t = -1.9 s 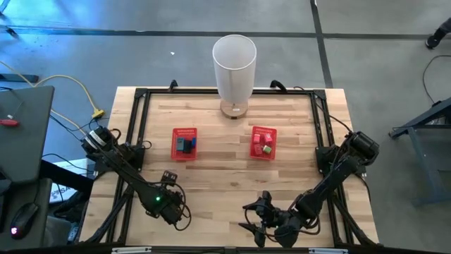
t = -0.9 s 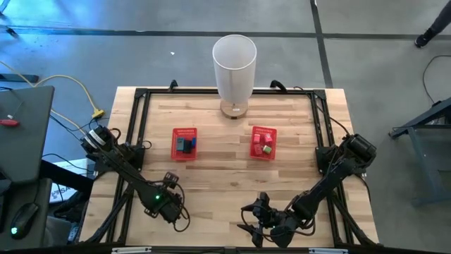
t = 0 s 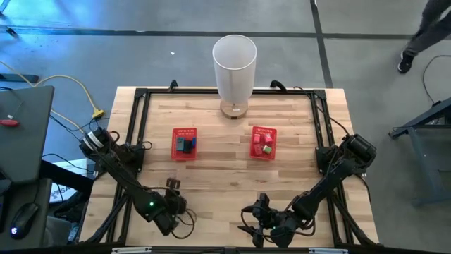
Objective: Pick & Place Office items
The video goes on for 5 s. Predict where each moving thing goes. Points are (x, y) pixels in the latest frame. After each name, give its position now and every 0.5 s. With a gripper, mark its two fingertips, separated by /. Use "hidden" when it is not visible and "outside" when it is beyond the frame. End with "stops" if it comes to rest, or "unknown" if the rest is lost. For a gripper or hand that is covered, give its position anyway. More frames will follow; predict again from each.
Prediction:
small white bottle with black cap: hidden hidden (217, 228) (222, 220) (224, 216) (225, 213) (226, 212) hidden hidden hidden hidden
robot's left gripper: (179, 198)/(178, 203) (210, 228)/(208, 235) (222, 227)/(220, 233) (224, 221)/(223, 227) (224, 220)/(223, 224) (226, 216)/(225, 220) (227, 213)/(227, 217) (227, 213)/(227, 216) (227, 213)/(227, 216) (228, 211)/(227, 217) (230, 207)/(229, 214)
robot's right gripper: (238, 226)/(242, 211) (234, 235)/(234, 218) (237, 242)/(232, 226) (232, 228)/(227, 214) (229, 225)/(222, 211) (228, 223)/(221, 210) (230, 219)/(223, 206) (229, 216)/(224, 207) (228, 215)/(224, 209) (228, 213)/(225, 208) (230, 212)/(228, 206)

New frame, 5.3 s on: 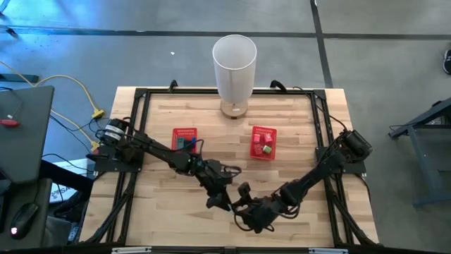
small white bottle with black cap: hidden hidden hidden (233, 193) (230, 192) (230, 192) (230, 191) (230, 191) (223, 191) (223, 195) (228, 194)
robot's left gripper: (231, 205)/(230, 211) (239, 189)/(237, 199) (228, 180)/(230, 190) (224, 185)/(227, 196) (227, 185)/(230, 196) (227, 185)/(230, 195) (227, 186)/(229, 195) (228, 188)/(229, 194) (220, 190)/(222, 196) (220, 193)/(222, 201) (226, 188)/(227, 196)
robot's right gripper: (234, 212)/(232, 207) (251, 207)/(250, 201) (248, 188)/(249, 182) (233, 197)/(233, 190) (229, 194)/(230, 188) (231, 194)/(232, 187) (231, 194)/(231, 188) (231, 197)/(231, 187) (238, 201)/(239, 187) (248, 182)/(251, 170) (260, 194)/(256, 181)

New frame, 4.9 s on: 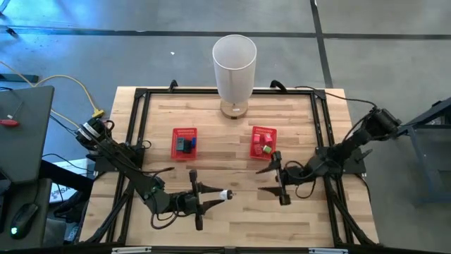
small white bottle with black cap: (226, 195) (237, 191) (239, 172) (239, 165) (239, 162) (240, 159) (241, 156) stops
robot's left gripper: (224, 191)/(225, 199) (236, 183)/(236, 191) (236, 169)/(235, 176) (237, 162)/(236, 169) (237, 157)/(236, 164) (236, 154)/(235, 161) (238, 151)/(237, 159) (241, 151)/(241, 158) (242, 148)/(242, 155) stops
robot's right gripper: (257, 188)/(255, 175) (257, 199)/(252, 186) (256, 190)/(253, 176) (251, 170)/(251, 156) (245, 166)/(245, 152) (243, 162)/(243, 148) (242, 161)/(242, 147) (242, 161)/(242, 147) (242, 159)/(242, 148) stops

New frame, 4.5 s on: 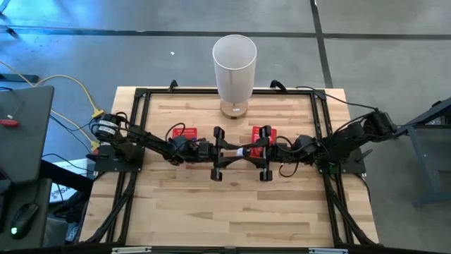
small white bottle with black cap: (243, 152) (243, 153) (243, 154) (243, 157) (243, 165) (244, 169) (244, 170) (249, 163) (258, 165) (260, 159) (260, 150)
robot's left gripper: (242, 147)/(242, 154) (242, 146)/(242, 155) (244, 148)/(243, 157) (244, 147)/(243, 163) (245, 151)/(244, 167) (246, 156)/(244, 172) (245, 153)/(245, 173) (246, 156)/(244, 177) (243, 159)/(241, 180) (237, 164)/(234, 182) (232, 165)/(230, 183)
robot's right gripper: (241, 157)/(241, 149) (240, 157)/(240, 149) (240, 158)/(239, 151) (240, 160)/(239, 153) (239, 171)/(239, 163) (240, 174)/(240, 167) (240, 174)/(239, 167) (245, 167)/(246, 160) (254, 170)/(255, 164) (259, 157)/(261, 152) (259, 139)/(262, 135)

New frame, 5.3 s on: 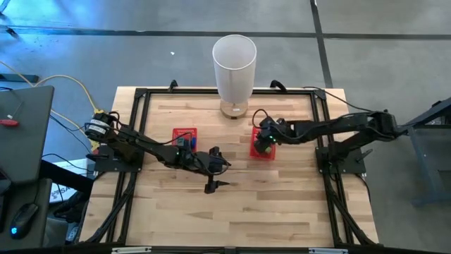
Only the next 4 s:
robot's left gripper: (231, 165)/(230, 183) (231, 166)/(230, 183) (231, 167)/(230, 184) (222, 159)/(223, 173) (201, 159)/(201, 160) (186, 154)/(186, 154) (181, 161)/(181, 161) (181, 167)/(181, 167) (182, 166)/(182, 166)
robot's right gripper: (257, 137)/(261, 133) (257, 138)/(262, 133) (255, 135)/(261, 129) (265, 134)/(265, 133) (279, 138)/(279, 138) (281, 146)/(281, 146) (278, 149)/(278, 149) stops

